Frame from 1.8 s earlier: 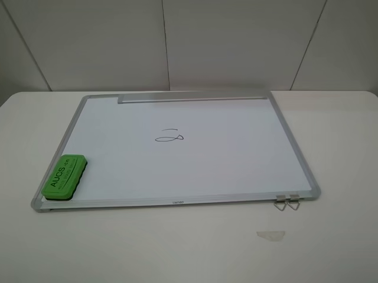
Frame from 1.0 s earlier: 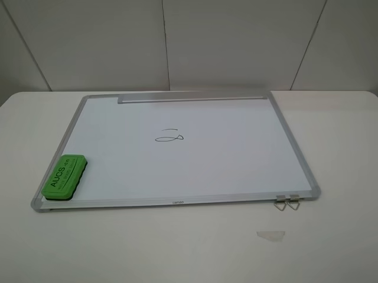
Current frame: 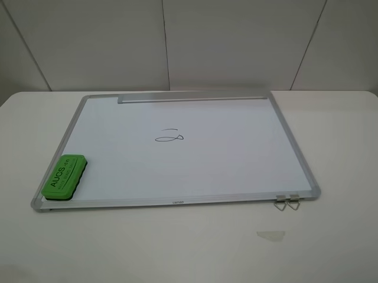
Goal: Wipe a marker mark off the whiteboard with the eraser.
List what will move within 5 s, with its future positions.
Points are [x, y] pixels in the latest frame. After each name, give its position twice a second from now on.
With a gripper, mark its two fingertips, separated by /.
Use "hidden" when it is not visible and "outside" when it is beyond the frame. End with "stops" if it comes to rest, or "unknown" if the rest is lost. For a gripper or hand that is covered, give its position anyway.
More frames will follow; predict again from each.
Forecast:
green whiteboard eraser: [64, 177] [64, 177] [64, 177] [64, 177] [68, 177] [69, 177] [71, 177] [72, 156] [71, 116] [126, 113] [169, 126]
black robot gripper: outside [0, 163]/[14, 157] [11, 169]/[50, 163] [35, 175]/[70, 170] [49, 177]/[84, 176] [56, 179]/[90, 178] [58, 178]/[89, 178] [58, 157]/[87, 157] [57, 117]/[87, 116] [113, 111]/[140, 115] [159, 123]/[181, 130]

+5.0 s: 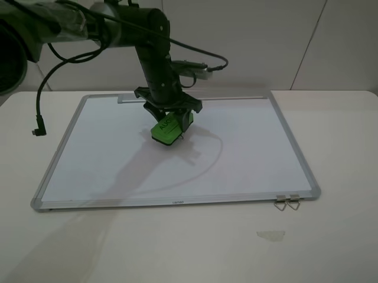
green whiteboard eraser: [172, 127] [176, 140] [174, 139] [154, 130] [169, 135] [185, 140] [193, 142] [153, 121] [114, 101] [77, 114] [65, 157]
black robot gripper: [162, 124]/[184, 131] [165, 136]/[187, 145] [163, 135]/[184, 145] [143, 128]/[164, 135] [158, 132]/[179, 140] [174, 136]/[195, 146] [181, 137]/[203, 148] [142, 119]/[166, 127] [102, 101]/[128, 106] [63, 114]/[93, 117] [51, 159]/[82, 157]

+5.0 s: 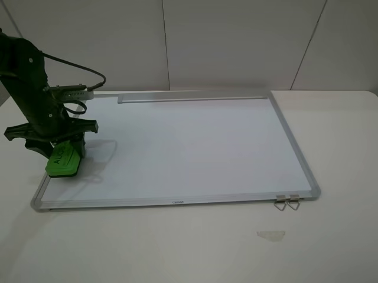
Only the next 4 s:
green whiteboard eraser: [65, 157] [65, 163] [64, 168] [64, 174] stops
black robot gripper: [51, 159]/[82, 157] [34, 161]/[63, 160] [18, 163]/[44, 162] [1, 165]/[25, 164] outside outside outside outside outside

